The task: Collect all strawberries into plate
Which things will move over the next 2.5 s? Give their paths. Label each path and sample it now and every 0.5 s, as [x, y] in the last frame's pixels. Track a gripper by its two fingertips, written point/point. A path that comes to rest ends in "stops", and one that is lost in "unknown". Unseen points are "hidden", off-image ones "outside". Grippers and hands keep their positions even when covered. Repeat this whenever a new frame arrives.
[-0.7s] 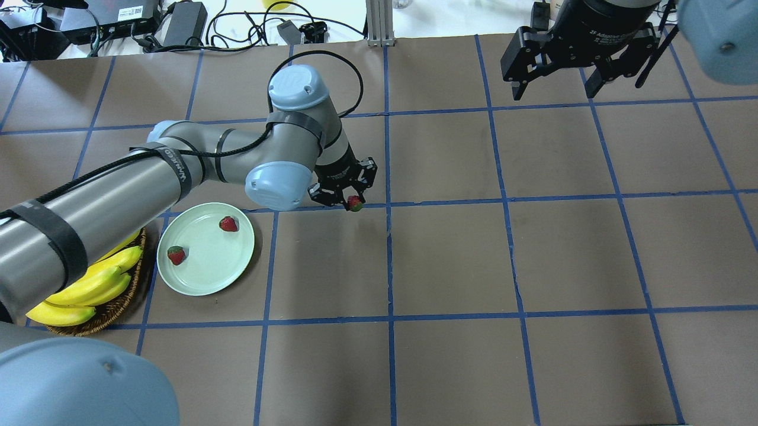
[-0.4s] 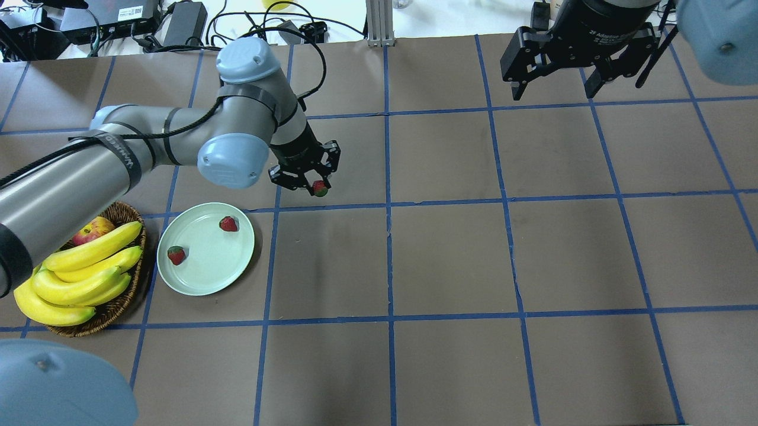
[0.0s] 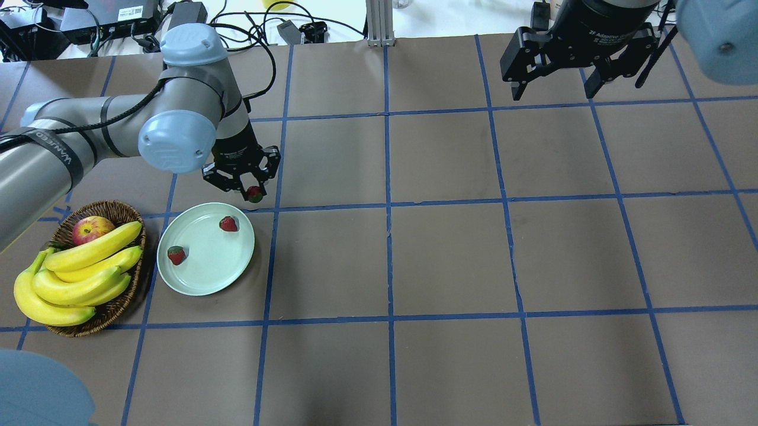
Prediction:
red strawberry: [253, 194] [219, 222] [202, 230] [187, 234] [179, 234] [179, 234]
robot's left gripper: [248, 198]/[263, 193] [211, 225]/[226, 221] [197, 236]/[214, 232] [175, 215]/[222, 205] [168, 161]/[218, 150] [133, 111]/[193, 105]

